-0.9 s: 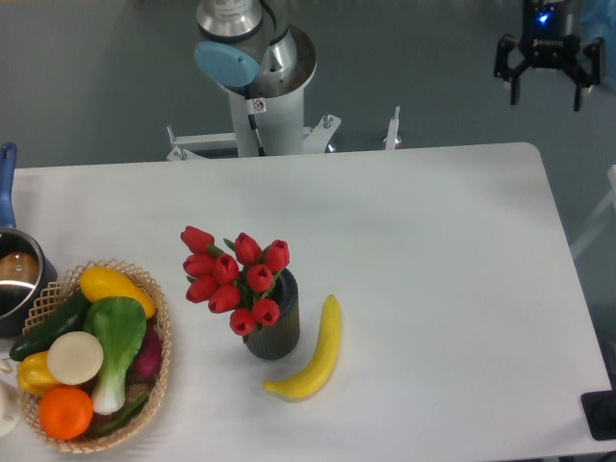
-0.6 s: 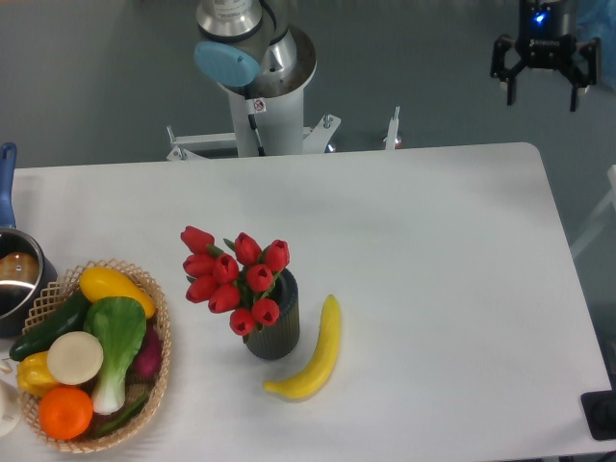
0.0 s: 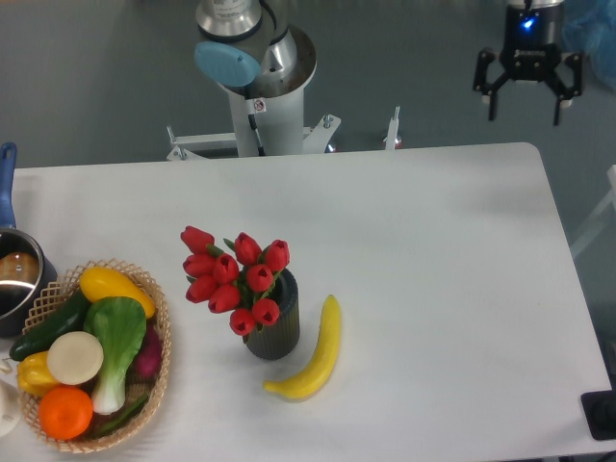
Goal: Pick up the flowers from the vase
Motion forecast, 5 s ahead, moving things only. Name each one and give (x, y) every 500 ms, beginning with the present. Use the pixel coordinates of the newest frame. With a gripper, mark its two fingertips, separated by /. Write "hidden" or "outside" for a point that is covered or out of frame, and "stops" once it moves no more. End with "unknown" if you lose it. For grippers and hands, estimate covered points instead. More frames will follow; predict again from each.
gripper: (556, 121)/(497, 116) (510, 143)/(451, 137) (454, 174)/(395, 160) (385, 215)/(331, 189) (336, 233)/(286, 199) (295, 255)/(251, 216) (300, 280)/(257, 239) (284, 294)/(244, 251) (277, 301)/(238, 257) (274, 310)/(236, 265) (266, 308)/(237, 274)

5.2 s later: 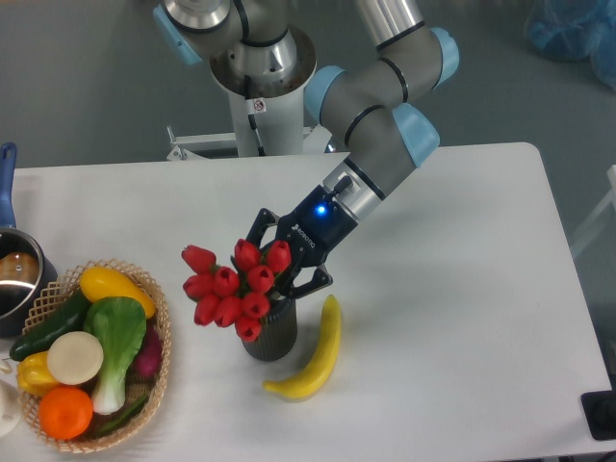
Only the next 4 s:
red tulip bouquet: (241, 289) (237, 286) (233, 272) (228, 256) (222, 235) (215, 210) (228, 187) (308, 173) (453, 173)
gripper: (261, 305)/(239, 279) (259, 302)/(242, 283) (260, 295)/(242, 275) (255, 283)/(236, 262) (245, 260)/(225, 239) (242, 245)/(220, 223) (231, 213)/(206, 190) (332, 204)/(303, 185) (485, 200)/(453, 188)

